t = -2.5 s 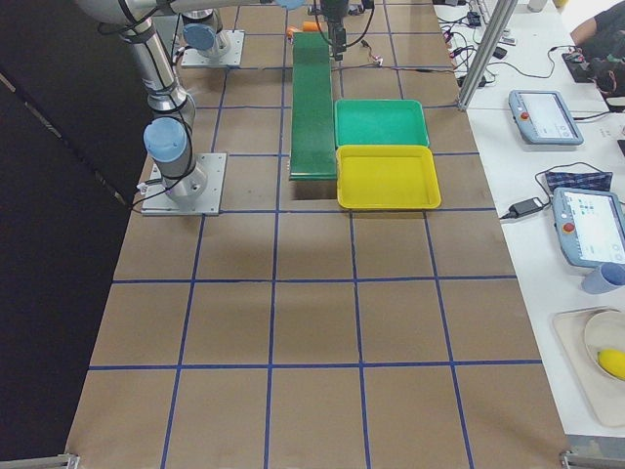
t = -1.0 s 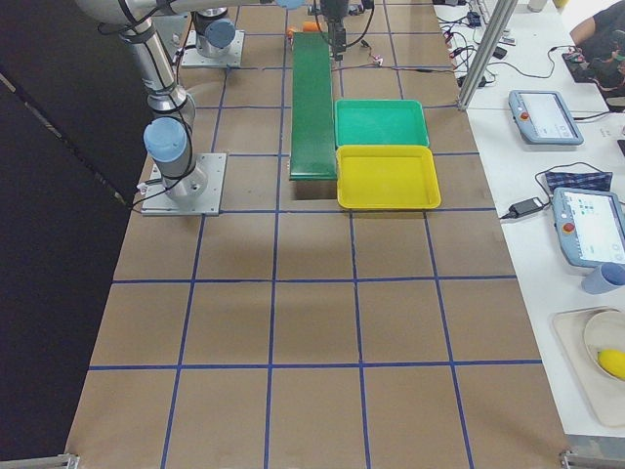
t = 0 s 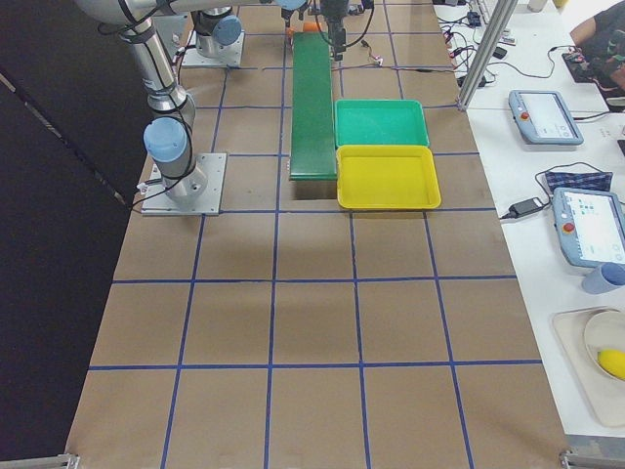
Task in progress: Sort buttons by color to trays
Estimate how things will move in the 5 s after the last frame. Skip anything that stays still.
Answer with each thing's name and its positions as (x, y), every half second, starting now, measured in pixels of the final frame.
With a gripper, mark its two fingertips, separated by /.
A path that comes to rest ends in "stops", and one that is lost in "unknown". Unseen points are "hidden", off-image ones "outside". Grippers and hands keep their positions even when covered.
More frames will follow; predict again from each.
orange cylinder with white print: (292, 32) (292, 32) (293, 31) (296, 29) (300, 27) (306, 30) (312, 32) (312, 38) (311, 41) stops
robot's left gripper: (302, 25)/(290, 31) (301, 30)/(287, 34) (302, 32)/(288, 36) (302, 34)/(291, 38) (304, 26)/(298, 30) (315, 19)/(306, 21) (315, 33)/(305, 34) (323, 26)/(304, 28) (322, 11)/(309, 17) (321, 18)/(314, 26) (321, 24)/(314, 32)

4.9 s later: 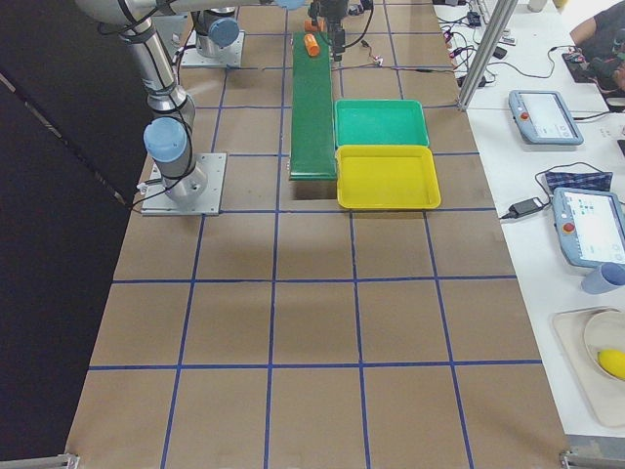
orange cylinder with white print: (311, 45) (311, 47) (311, 50) (311, 53) (311, 55) (311, 58) (311, 61) (311, 63) (311, 66) (311, 68) (311, 71)
plain orange cylinder: (313, 26) (314, 20) (314, 13) (313, 17) (312, 27) (310, 36) (310, 40) (310, 42) (311, 44) (311, 47) (311, 49)
robot's left gripper: (321, 24)/(315, 32) (320, 26)/(316, 31) (325, 13)/(320, 17) (320, 28)/(311, 31) (315, 39)/(304, 40) (320, 26)/(302, 31) (314, 8)/(304, 17) (315, 6)/(310, 15) (316, 10)/(312, 19) (317, 12)/(315, 16) (320, 7)/(318, 12)

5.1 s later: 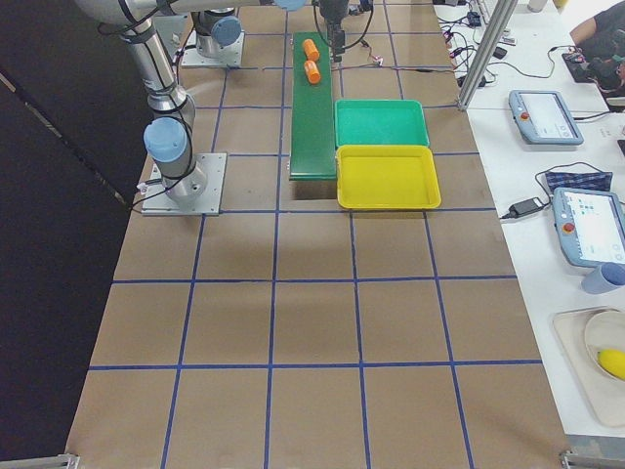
orange cylinder with white print: (311, 71) (311, 74) (311, 77) (312, 80) (312, 83) (312, 86) (312, 89) (312, 91) (312, 94) (312, 97) (312, 100)
plain orange cylinder: (311, 50) (311, 52) (311, 55) (311, 58) (311, 61) (311, 63) (311, 65) (311, 68) (311, 70) (311, 73) (311, 75)
green push button: hidden hidden (311, 31) (311, 37) (311, 43) (311, 47) (311, 49) (311, 51) (311, 53) stops
robot's left gripper: (321, 7)/(318, 12) (317, 21)/(312, 26) (313, 33)/(311, 39) (311, 36)/(310, 44) (322, 12)/(321, 24) (330, 1)/(326, 10) (331, 3)/(324, 11) (333, 9)/(324, 16) stops

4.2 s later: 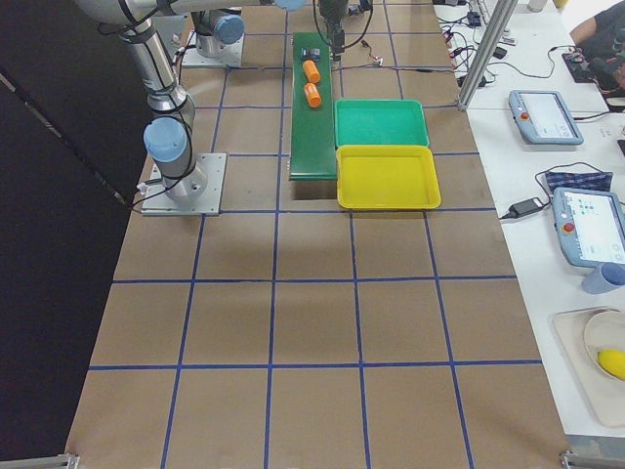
orange cylinder with white print: (312, 95) (312, 98) (312, 101) (312, 104) (312, 107) (312, 110) (312, 113) (312, 115) (312, 119) (312, 122) (313, 125)
plain orange cylinder: (311, 71) (311, 74) (311, 76) (311, 79) (311, 82) (311, 85) (311, 88) (311, 90) (311, 93) (311, 96) (311, 99)
green push button: (311, 54) (311, 56) (311, 59) (311, 61) (311, 64) (311, 67) (311, 69) (311, 72) (311, 74) (311, 77) (311, 80)
robot's left gripper: (332, 14)/(323, 21) (331, 15)/(325, 21) (328, 8)/(324, 15) (320, 18)/(318, 26) (311, 33)/(310, 42) (312, 34)/(312, 45) (328, 13)/(328, 24) outside/(336, 6) outside/(335, 3) (345, 4)/(338, 12) (347, 9)/(340, 17)

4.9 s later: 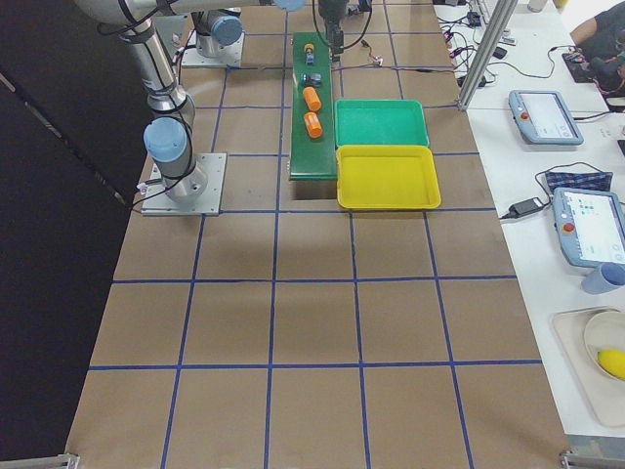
orange cylinder with white print: (312, 124) (313, 127) (313, 130) (313, 133) (313, 137) (313, 140) (313, 143) (313, 146) (313, 149) (313, 153) (313, 156)
plain orange cylinder: (311, 99) (311, 101) (311, 104) (311, 107) (311, 109) (312, 112) (312, 115) (312, 118) (312, 121) (312, 124) (312, 128)
green push button: (311, 79) (311, 82) (311, 85) (311, 87) (311, 90) (311, 92) (311, 95) (311, 97) (311, 100) (311, 103) (311, 106)
yellow push button: (310, 54) (310, 56) (310, 58) (310, 61) (310, 63) (310, 65) (310, 67) (310, 70) (310, 72) (310, 75) (310, 78)
robot's left gripper: (347, 9)/(340, 17) (347, 11)/(340, 19) (347, 13)/(340, 21) (343, 15)/(338, 21) (335, 9)/(332, 14) (324, 20)/(324, 27) (318, 36)/(320, 45) (319, 41)/(321, 52) (334, 21)/(337, 32) (355, 4)/(358, 13) (359, 2)/(362, 12)

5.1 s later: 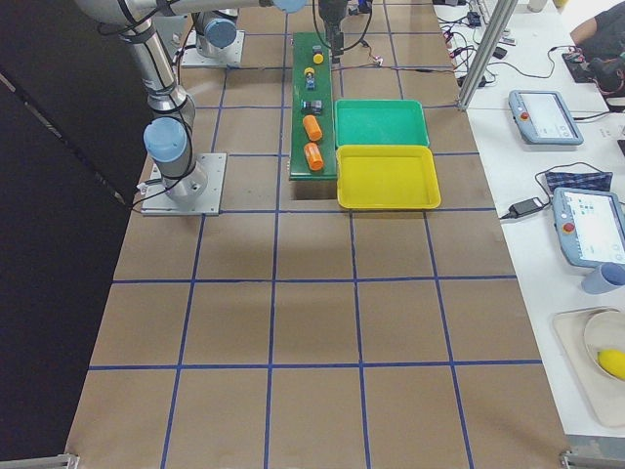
orange cylinder with white print: (313, 156) (313, 160) (313, 163) (313, 166) (315, 173) (320, 188) (326, 204) (329, 214) stops
plain orange cylinder: (312, 128) (312, 131) (312, 134) (312, 137) (312, 140) (312, 143) (312, 147) (312, 151) (312, 154) (312, 157) (312, 160)
green push button: (311, 107) (312, 109) (312, 112) (312, 115) (312, 118) (312, 122) (312, 126) (312, 129) (312, 132) (318, 129) (325, 126)
yellow push button: (310, 78) (310, 81) (310, 84) (310, 87) (310, 90) (310, 93) (310, 96) (311, 98) hidden hidden (311, 107)
robot's left gripper: (359, 2)/(362, 12) (358, 6)/(360, 16) (356, 10)/(357, 19) (353, 13)/(354, 19) (346, 11)/(346, 15) (328, 24)/(328, 29) (317, 43)/(316, 48) (315, 44)/(314, 52) (329, 17)/(327, 28) outside outside
robot's right gripper: (330, 43)/(336, 63) (331, 63)/(336, 82) (326, 97)/(329, 114) (317, 107)/(318, 124) (312, 109)/(311, 126) (312, 108)/(311, 126) (312, 109)/(311, 127) (313, 109)/(312, 127) (308, 118)/(307, 133) (303, 130)/(303, 142) (311, 131)/(311, 139)

